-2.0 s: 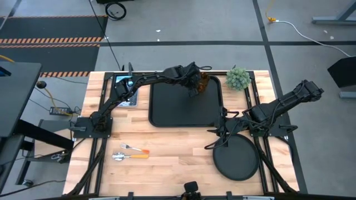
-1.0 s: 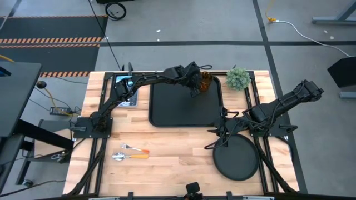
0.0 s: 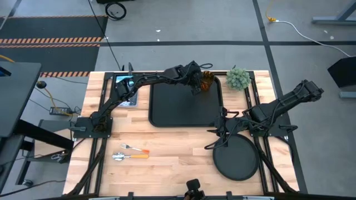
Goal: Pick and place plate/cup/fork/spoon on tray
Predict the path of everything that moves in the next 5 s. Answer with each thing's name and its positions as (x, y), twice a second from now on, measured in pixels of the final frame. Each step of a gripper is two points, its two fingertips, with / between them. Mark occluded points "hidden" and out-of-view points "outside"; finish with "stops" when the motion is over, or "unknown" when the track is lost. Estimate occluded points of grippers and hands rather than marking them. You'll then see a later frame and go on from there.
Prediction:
robot's left gripper: (199, 81)/(199, 82) (200, 79)/(201, 80) (202, 78)/(202, 79) (202, 78)/(203, 78) (202, 79)/(202, 79) (200, 103)/(201, 103) (203, 121)/(205, 125) (207, 133)/(210, 137) (211, 149)/(214, 153) (211, 151)/(215, 155) (213, 152)/(216, 155)
robot's right gripper: (208, 131)/(208, 126) (208, 131)/(208, 126) (208, 131)/(208, 126) (208, 131)/(208, 126) (208, 131)/(208, 126) (214, 134)/(213, 129) (223, 128)/(222, 124) (225, 131)/(223, 126) (224, 131)/(222, 126) stops

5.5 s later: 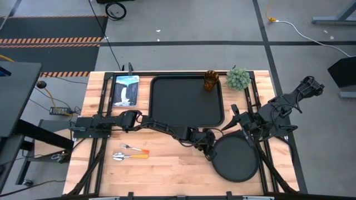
round black plate: (235, 158) (233, 163) (227, 168) (221, 169) (218, 163) (214, 155) (211, 146) (205, 135) (200, 119) (197, 107) (199, 106)
robot's left gripper: (211, 149)/(213, 151) (211, 149)/(212, 151) (212, 149)/(212, 149) (212, 147)/(212, 147) (210, 139)/(210, 139) (208, 132)/(208, 132) (206, 124)/(206, 124) (198, 113)/(198, 113) (191, 98)/(191, 98) (185, 91)/(185, 91) (187, 89)/(187, 90)

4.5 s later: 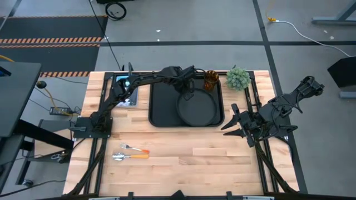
robot's left gripper: (185, 91)/(185, 91) (187, 89)/(187, 90) (172, 106)/(172, 109) (182, 136)/(182, 138) (166, 144)/(166, 144) (143, 149)/(143, 149) (132, 152)/(133, 152) (134, 151)/(140, 150) (134, 153)/(139, 152) (132, 152)/(138, 152) (131, 147)/(135, 149)
robot's right gripper: (223, 135)/(222, 130) (223, 135)/(221, 130) (223, 135)/(221, 130) (220, 143)/(218, 138) (222, 149)/(219, 145) (225, 152)/(221, 148) (225, 152)/(221, 148) (227, 155)/(223, 150) stops

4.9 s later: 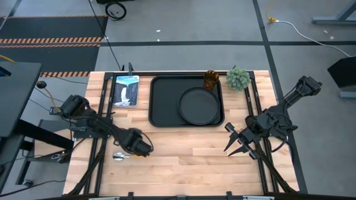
fork with orange handle: hidden hidden hidden (135, 148) (135, 148) (135, 148) (136, 148) (143, 146) (153, 143) (160, 116) (165, 104)
robot's left gripper: (131, 148)/(135, 149) (132, 147)/(134, 149) (133, 145)/(133, 148) (133, 144)/(133, 149) (132, 143)/(132, 150) (130, 147)/(130, 151) (132, 147)/(131, 148) (139, 139)/(138, 140) (152, 136)/(151, 137) (159, 110)/(159, 110) (166, 100)/(166, 100)
robot's right gripper: (228, 156)/(225, 151) (228, 156)/(225, 151) (228, 156)/(225, 151) (228, 156)/(224, 151) (228, 156)/(224, 151) (227, 155)/(224, 150) (227, 155)/(224, 150) (216, 133)/(215, 128) (209, 100)/(210, 95) (210, 119)/(209, 114) (209, 117)/(208, 112)

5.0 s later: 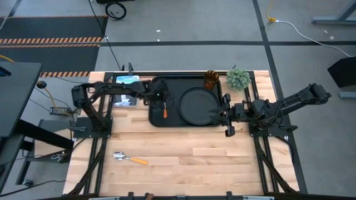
robot's left gripper: (166, 100)/(166, 100) (168, 105)/(168, 105) (169, 104)/(168, 104) (171, 103)/(168, 104) (172, 103)/(168, 105) (180, 104)/(179, 109) (165, 126)/(168, 129) (155, 138)/(160, 139) (150, 157)/(155, 157) (135, 165)/(139, 165) (130, 157)/(133, 162)
robot's right gripper: (209, 117)/(208, 112) (209, 119)/(209, 114) (210, 120)/(209, 116) (210, 120)/(209, 116) (208, 122)/(207, 117) (207, 117)/(207, 112) (205, 110)/(205, 106) (202, 136)/(200, 132) (212, 161)/(209, 157) (216, 166)/(213, 162) (216, 166)/(213, 162)

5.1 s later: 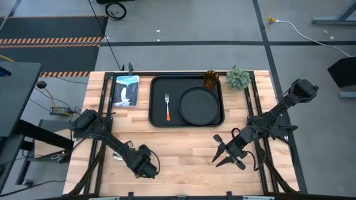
spoon with yellow handle: (130, 158) (130, 158) (130, 158) (134, 153) (137, 149) (139, 149) stops
robot's left gripper: (131, 157)/(133, 162) (129, 155)/(129, 161) (129, 156)/(129, 160) (134, 155)/(132, 156) (141, 148)/(139, 148) (144, 148)/(138, 152) (145, 157)/(141, 164) (137, 157)/(142, 159) (137, 152)/(144, 151) (137, 153)/(144, 153) (138, 154)/(143, 154)
robot's right gripper: (216, 166)/(213, 162) (216, 166)/(213, 162) (215, 166)/(212, 161) (213, 163)/(210, 159) (208, 156)/(206, 152) (209, 156)/(206, 151) (209, 156)/(206, 152) (210, 159)/(207, 154) (211, 160)/(208, 156) stops

